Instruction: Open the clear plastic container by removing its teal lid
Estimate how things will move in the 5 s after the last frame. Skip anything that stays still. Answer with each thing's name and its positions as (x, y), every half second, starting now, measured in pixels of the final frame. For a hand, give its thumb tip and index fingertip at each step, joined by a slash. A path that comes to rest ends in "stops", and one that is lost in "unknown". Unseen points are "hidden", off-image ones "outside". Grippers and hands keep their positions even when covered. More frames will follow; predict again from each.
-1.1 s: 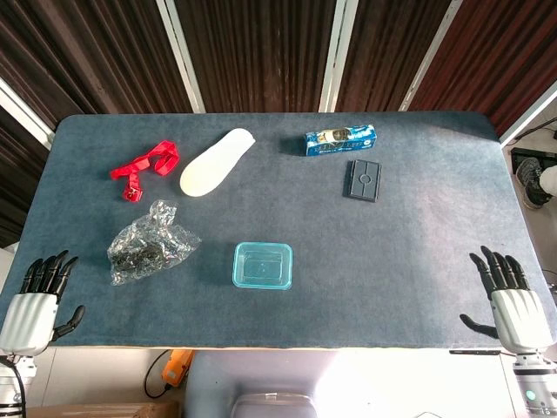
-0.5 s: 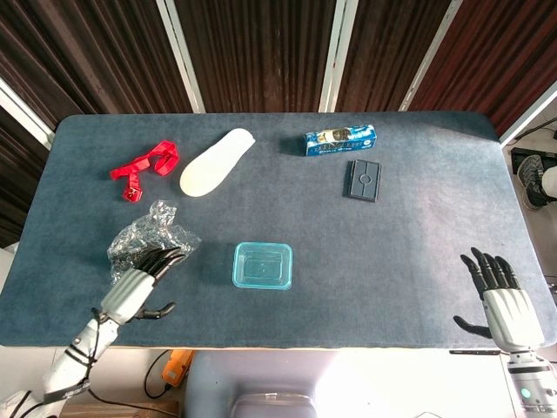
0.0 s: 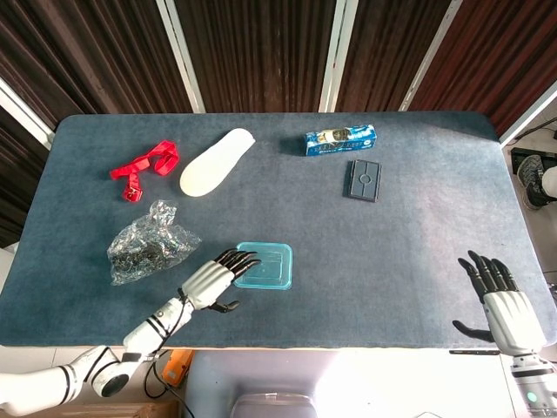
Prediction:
teal plastic lid: (263, 266) (265, 263) (268, 256) (266, 260) (265, 261) (265, 258) (271, 271) (277, 279) (279, 278) stops
clear plastic container: (263, 266) (265, 264) (267, 260) (266, 262) (265, 261) (265, 259) (271, 272) (277, 279) (279, 278) stops
left robot hand: (238, 303)/(260, 260) (252, 288)/(272, 247) (252, 285)/(272, 244) (251, 285)/(272, 244) (250, 283)/(271, 241) (249, 280)/(269, 237) (255, 293)/(276, 248) (261, 300)/(283, 255) (265, 298)/(285, 254) stops
right robot hand: (453, 321)/(459, 259) (453, 322)/(460, 259) (453, 322)/(458, 259) (453, 322)/(458, 259) (453, 323)/(458, 260) (450, 323)/(455, 260) (410, 310)/(400, 252) (356, 304)/(339, 263) (309, 311)/(294, 292) (305, 307)/(292, 290) (303, 306)/(293, 291)

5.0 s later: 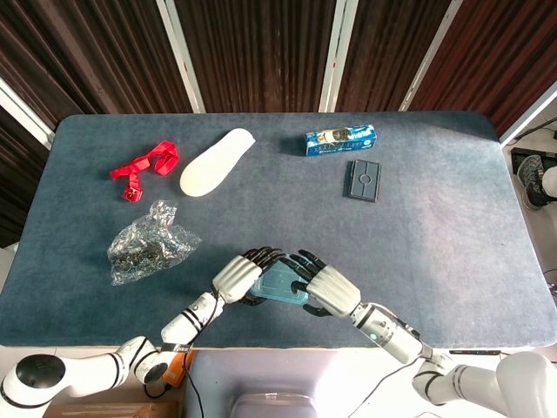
teal plastic lid: (281, 278) (281, 278) (281, 278) (283, 277) (284, 278) (285, 276) (288, 275) (290, 273) (295, 267) (332, 240) (355, 244)
clear plastic container: (281, 279) (281, 279) (281, 279) (281, 280) (282, 284) (284, 284) (287, 286) (292, 288) (319, 302) (313, 306) (313, 306)
left robot hand: (266, 299)/(285, 255) (266, 299)/(285, 256) (266, 299)/(284, 256) (267, 300)/(284, 258) (267, 303)/(285, 260) (269, 303)/(288, 260) (266, 298)/(286, 256) (260, 289)/(280, 249) (249, 280)/(265, 238) (218, 267)/(234, 226) (197, 266)/(207, 223)
right robot hand: (303, 306)/(293, 291) (301, 306)/(292, 291) (301, 305)/(292, 290) (299, 303)/(291, 286) (298, 302)/(287, 286) (298, 298)/(290, 285) (300, 296)/(292, 283) (300, 294)/(292, 280) (301, 267)/(300, 262) (339, 244)/(338, 238) (361, 249)/(354, 235)

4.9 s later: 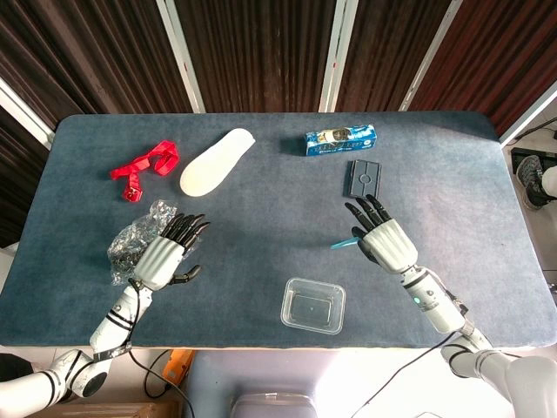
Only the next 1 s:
teal plastic lid: (355, 241) (357, 257) (355, 274)
left robot hand: (199, 266)/(210, 223) (188, 266)/(198, 223) (154, 286)/(163, 239)
right robot hand: (359, 242)/(356, 237) (368, 274)/(346, 227) (416, 302)/(395, 247)

